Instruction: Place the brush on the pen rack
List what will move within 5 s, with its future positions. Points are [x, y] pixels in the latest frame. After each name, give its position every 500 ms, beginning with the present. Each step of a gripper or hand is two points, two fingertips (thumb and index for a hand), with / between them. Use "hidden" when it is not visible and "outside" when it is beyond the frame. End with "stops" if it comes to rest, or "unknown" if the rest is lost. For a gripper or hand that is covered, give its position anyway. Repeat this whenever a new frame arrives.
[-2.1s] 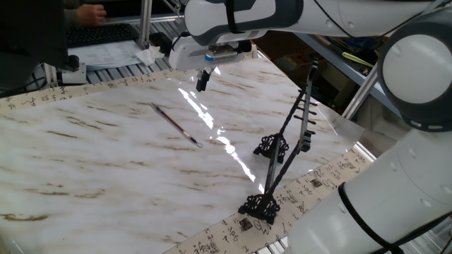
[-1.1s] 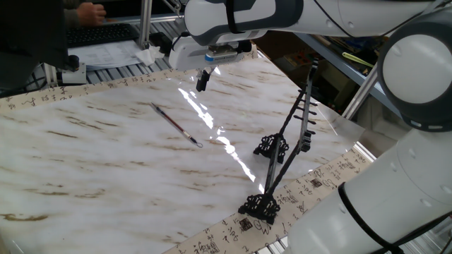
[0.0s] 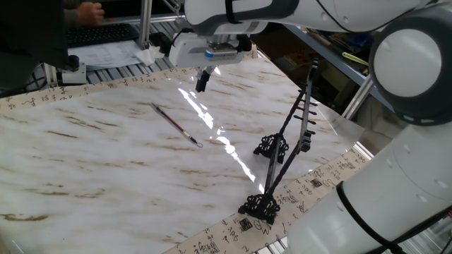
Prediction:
human hand: [100, 6]/[102, 12] [96, 7]/[98, 13] [80, 6]/[83, 12] outside outside outside outside outside outside outside outside
gripper: [200, 92]/[200, 92] [199, 88]/[199, 88] [196, 82]/[196, 82] stops

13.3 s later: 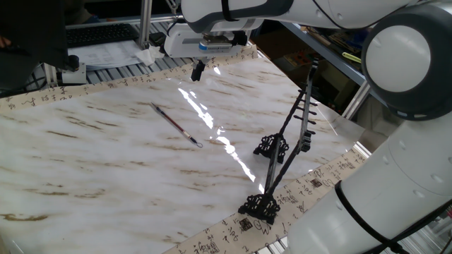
gripper: [196, 80]/[196, 80] [194, 84]/[194, 84] [191, 95]/[191, 95] [185, 106]/[185, 106] [182, 108]/[182, 108] [181, 109]/[181, 109] [181, 110]/[181, 110] [181, 113]/[181, 113] [180, 115]/[180, 115] [179, 118]/[179, 118] [179, 120]/[179, 120]

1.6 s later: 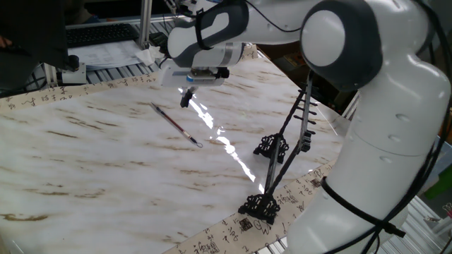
gripper: [185, 106]/[185, 106] [182, 109]/[182, 109] [180, 110]/[180, 110] [182, 110]/[182, 110] [181, 113]/[181, 113] [180, 116]/[180, 116] [179, 119]/[179, 119] [178, 121]/[178, 121] stops

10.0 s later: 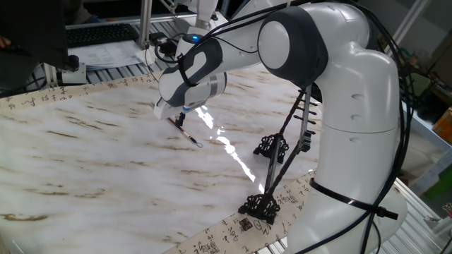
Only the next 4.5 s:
gripper: [179, 126]/[179, 126] [179, 126]/[179, 126] [179, 126]/[179, 126] [179, 126]/[179, 126] [186, 123]/[168, 132] stops

